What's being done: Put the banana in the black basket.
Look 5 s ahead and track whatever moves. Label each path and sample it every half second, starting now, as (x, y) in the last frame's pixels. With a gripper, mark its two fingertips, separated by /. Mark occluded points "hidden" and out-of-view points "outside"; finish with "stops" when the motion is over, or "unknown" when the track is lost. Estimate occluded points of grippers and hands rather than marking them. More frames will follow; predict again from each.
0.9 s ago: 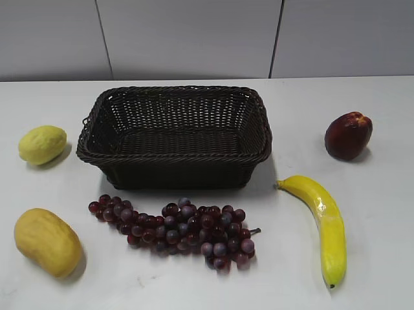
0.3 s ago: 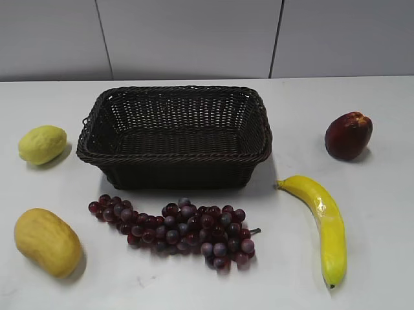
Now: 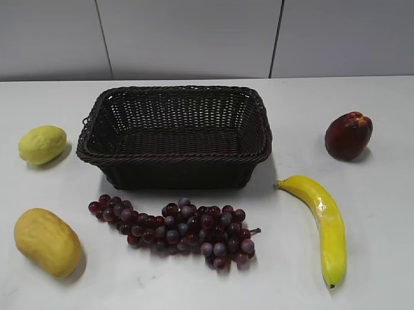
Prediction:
yellow banana: (324, 223) (324, 223) (324, 223) (324, 223) (324, 223) (324, 224) (320, 219) (295, 153) (269, 87) (237, 56) (203, 97)
robot's right gripper: outside outside outside (337, 201)/(378, 196) (315, 212)/(355, 206) (308, 231)/(341, 225) (319, 233)/(341, 229) (353, 173)/(379, 168) (291, 47)/(316, 47) (212, 69)/(231, 67) (199, 93)/(213, 85)

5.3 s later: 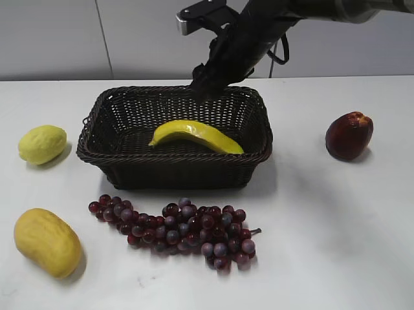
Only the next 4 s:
yellow banana: (197, 135) (188, 138) stops
robot's right gripper: (195, 103)/(215, 89) (204, 85)/(230, 70) (276, 26)/(315, 11) (368, 100)/(412, 81) outside outside stops

